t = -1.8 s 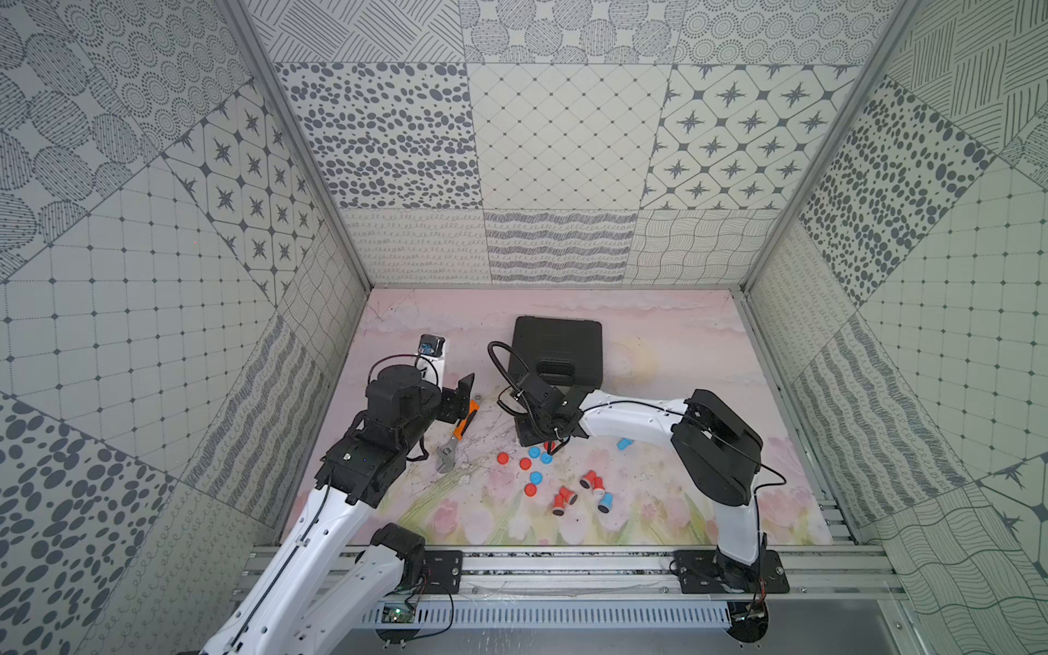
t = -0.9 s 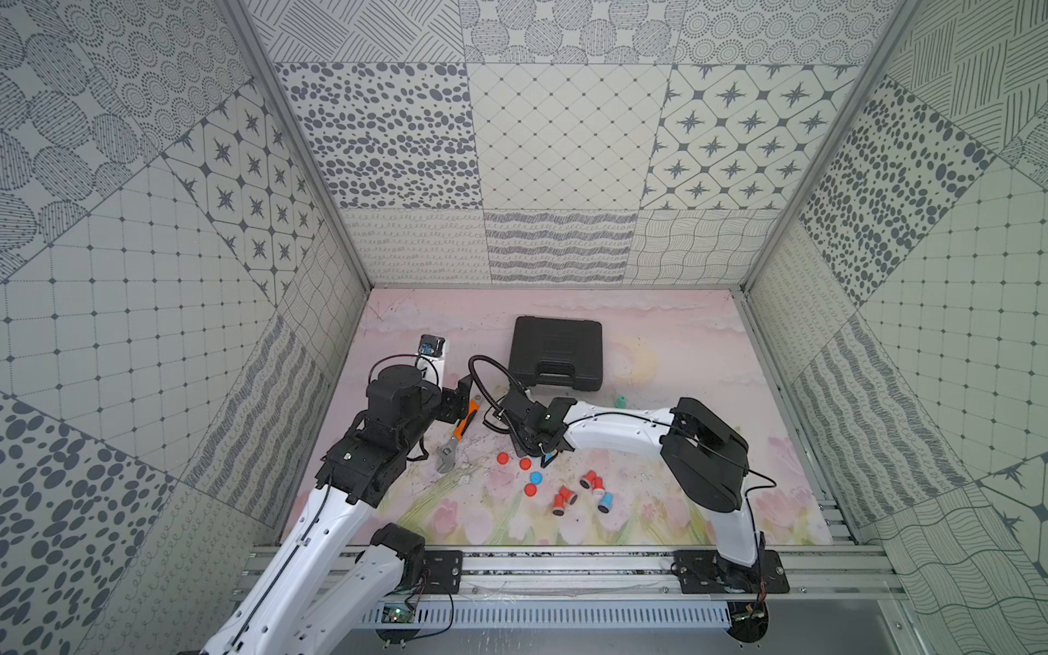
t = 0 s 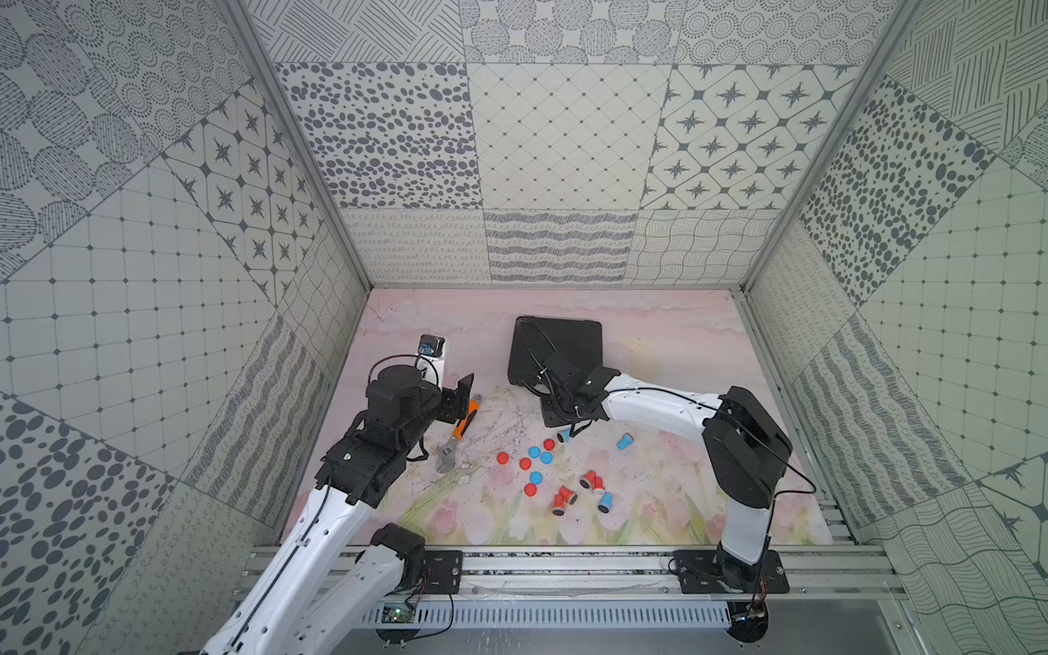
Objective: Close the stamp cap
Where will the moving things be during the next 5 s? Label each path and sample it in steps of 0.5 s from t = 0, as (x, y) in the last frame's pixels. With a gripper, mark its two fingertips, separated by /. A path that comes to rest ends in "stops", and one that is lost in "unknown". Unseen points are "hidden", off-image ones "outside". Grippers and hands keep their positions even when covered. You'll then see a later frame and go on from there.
robot's left gripper: (433, 367)/(471, 376) (434, 367)/(471, 376) (434, 367)/(471, 376) (434, 367)/(471, 376) (435, 367)/(472, 376) (435, 367)/(472, 377) (436, 367)/(473, 377) (436, 367)/(473, 377) (437, 368)/(474, 378) (473, 367)/(503, 378) (522, 380)/(545, 388)
robot's right gripper: (551, 414)/(557, 413) (598, 401)/(605, 400) (597, 401)/(605, 400) (598, 399)/(612, 397) (619, 432)/(637, 434) (613, 443)/(629, 449) (615, 442)/(629, 447) (617, 440)/(626, 443) (621, 439)/(629, 441) (604, 415)/(611, 413) (571, 430)/(574, 422)

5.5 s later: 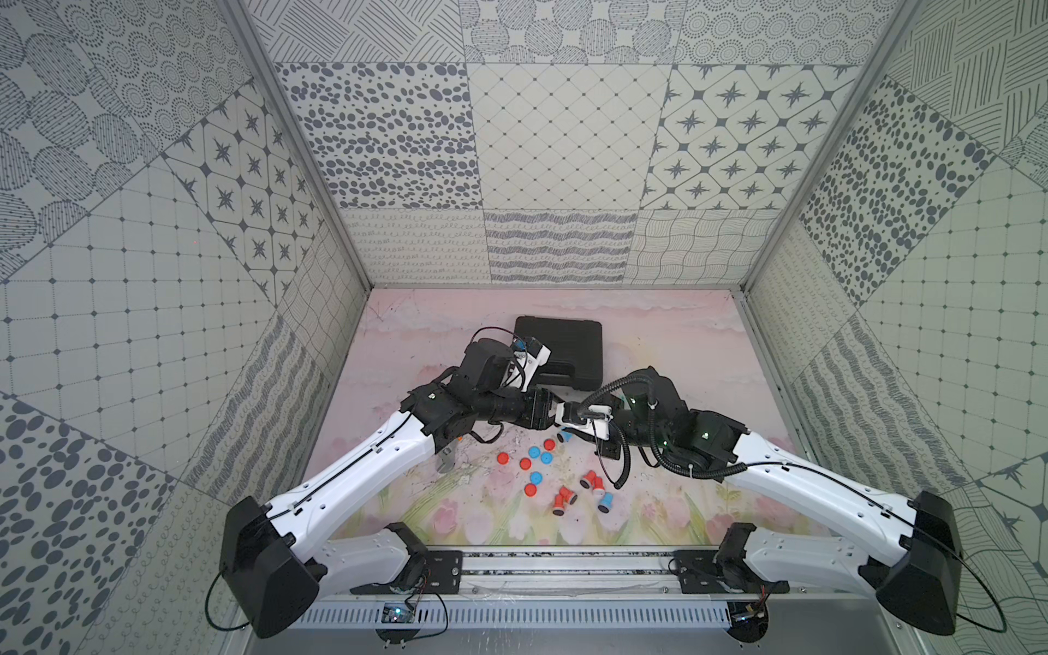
robot's left gripper: (553, 406)/(570, 411) (557, 416)/(572, 419) (563, 419)/(571, 421) (569, 410)/(576, 413) (590, 393)/(591, 397) (595, 385)/(594, 389) (596, 388)/(594, 391) (596, 393)/(594, 396) (596, 395)/(594, 399) (596, 395)/(594, 399) (557, 371)/(563, 381)
robot's right gripper: (563, 429)/(564, 420) (564, 425)/(566, 416) (563, 427)/(565, 417) (579, 421)/(585, 396) (598, 429)/(603, 400) (588, 420)/(593, 394) (599, 420)/(605, 393) (594, 407)/(599, 388) (591, 405)/(594, 390) (591, 403)/(593, 391) (579, 396)/(583, 385)

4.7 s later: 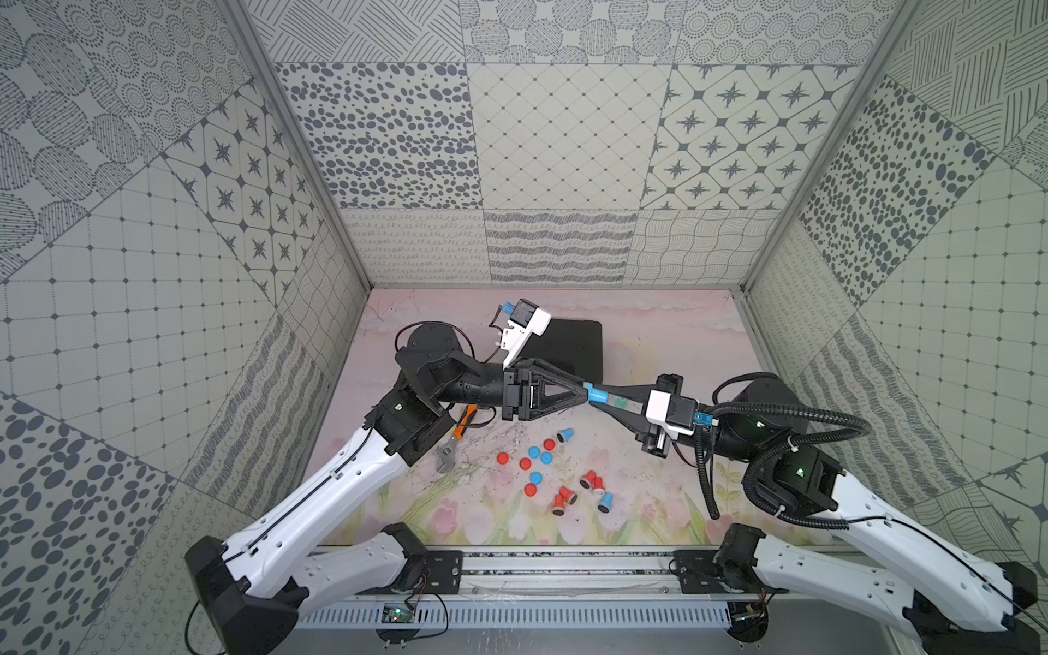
blue stamp: (596, 395) (574, 395) hidden hidden hidden hidden hidden hidden hidden hidden hidden
robot's left gripper: (587, 390)/(586, 397) (528, 367)/(542, 377) (466, 381)/(488, 384) (450, 390)/(474, 392) stops
robot's right gripper: (590, 400)/(593, 388) (567, 398)/(572, 390) (556, 426)/(562, 422) (547, 453)/(553, 451) (540, 448)/(547, 446) (541, 452)/(548, 450) (542, 456)/(549, 454) (544, 456)/(551, 454) (548, 457)/(554, 456) (556, 461)/(562, 460) (561, 464)/(568, 462)

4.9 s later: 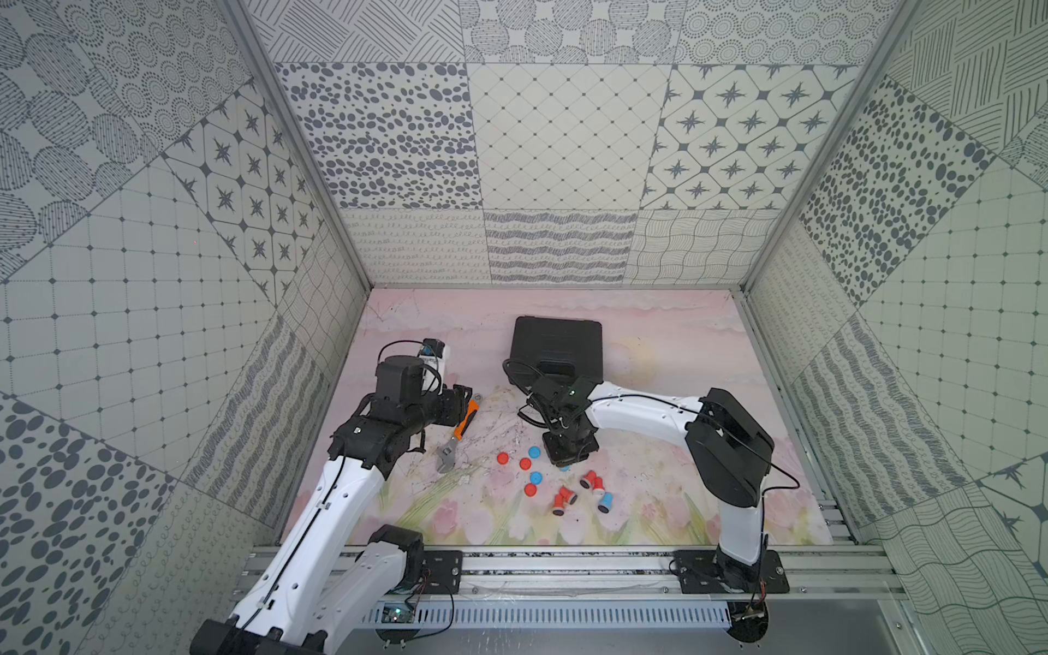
robot's right gripper: (561, 464)/(568, 462) (562, 469)/(569, 466) (570, 459)/(577, 457) (583, 414)/(590, 413) (577, 397)/(584, 396) (579, 401)/(586, 400) (576, 402)/(587, 400) (578, 396)/(589, 393) (576, 421)/(580, 410) (574, 436)/(568, 422) (569, 439)/(564, 426)

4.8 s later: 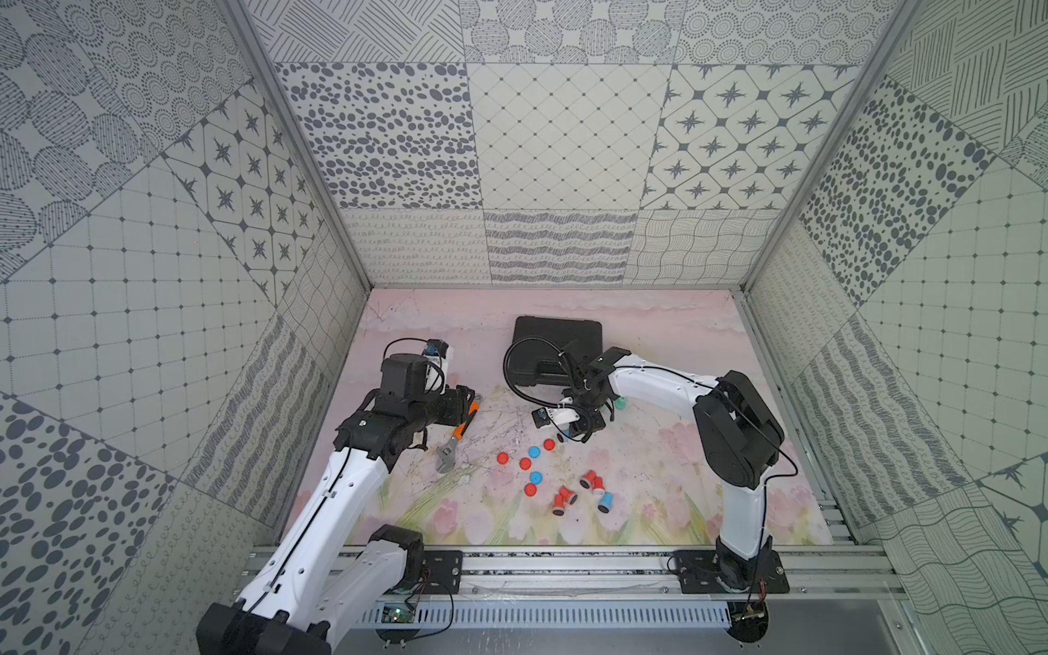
robot's left gripper: (448, 391)/(473, 394) (448, 392)/(473, 395) (448, 392)/(473, 395) (449, 393)/(474, 396) (449, 393)/(474, 396) (449, 393)/(474, 396) (451, 394)/(475, 397) (489, 395)/(510, 399) (526, 409)/(545, 412) (542, 412)/(555, 413) (551, 412)/(560, 414)
robot's right gripper: (571, 437)/(565, 424) (567, 439)/(563, 428) (565, 441)/(562, 429) (566, 440)/(564, 426) (567, 440)/(566, 427) (567, 438)/(567, 429) (571, 439)/(571, 432) (554, 430)/(554, 422) (548, 427)/(548, 418) (550, 424)/(551, 415) (553, 419)/(554, 410)

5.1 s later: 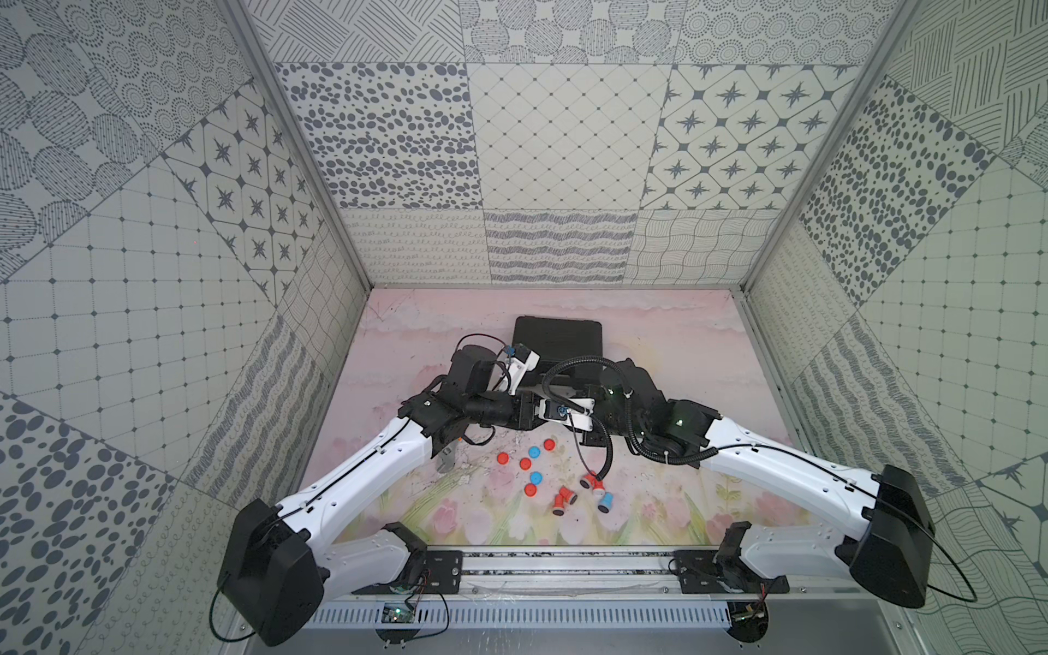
robot's left gripper: (552, 412)/(559, 413) (554, 405)/(560, 407) (570, 377)/(571, 380) (574, 371)/(572, 374) (573, 376)/(570, 379) (573, 379)/(569, 382) (572, 379)/(569, 382) (571, 379)/(568, 382) (571, 379)/(567, 383) (569, 380)/(565, 384) (534, 360)/(536, 369)
robot's right gripper: (553, 419)/(554, 410) (557, 414)/(559, 398) (568, 411)/(573, 386) (577, 405)/(583, 379) (575, 392)/(580, 372) (567, 391)/(571, 372) (567, 389)/(570, 374) (565, 389)/(568, 372) (564, 390)/(567, 373) (563, 389)/(566, 377) (556, 379)/(560, 369)

